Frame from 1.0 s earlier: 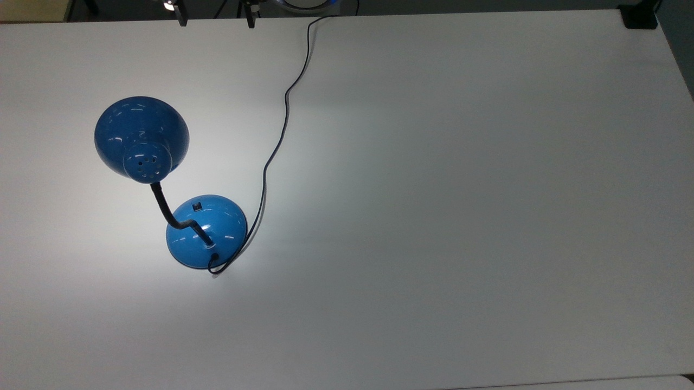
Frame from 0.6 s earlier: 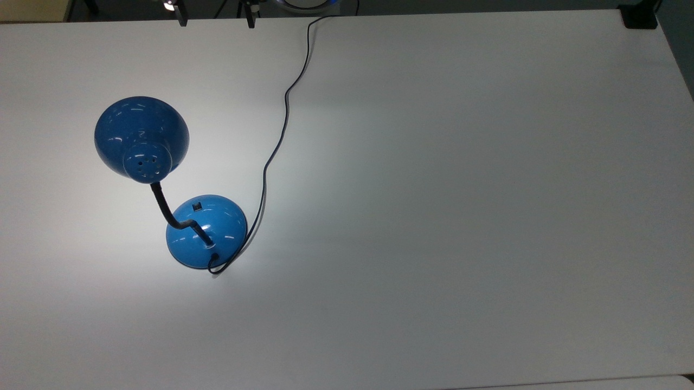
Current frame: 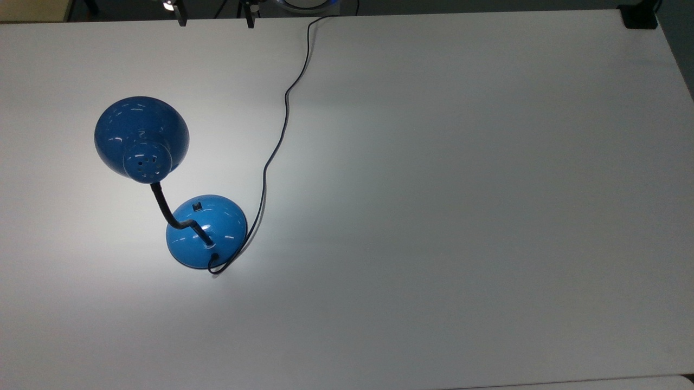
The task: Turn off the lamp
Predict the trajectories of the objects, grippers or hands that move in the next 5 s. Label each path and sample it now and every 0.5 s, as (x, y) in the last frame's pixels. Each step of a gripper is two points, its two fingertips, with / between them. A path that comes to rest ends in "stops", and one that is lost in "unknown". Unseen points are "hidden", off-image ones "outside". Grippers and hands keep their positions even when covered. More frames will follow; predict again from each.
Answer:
gripper: (186, 26)/(247, 27) (172, 40)/(231, 27) (171, 84)/(207, 76) (187, 137)/(187, 137) (184, 182)/(185, 182) (192, 198)/(192, 198) (201, 205)/(201, 205) (200, 207)/(200, 207) (200, 206)/(201, 206) (178, 153)/(185, 152) (130, 72)/(179, 61)

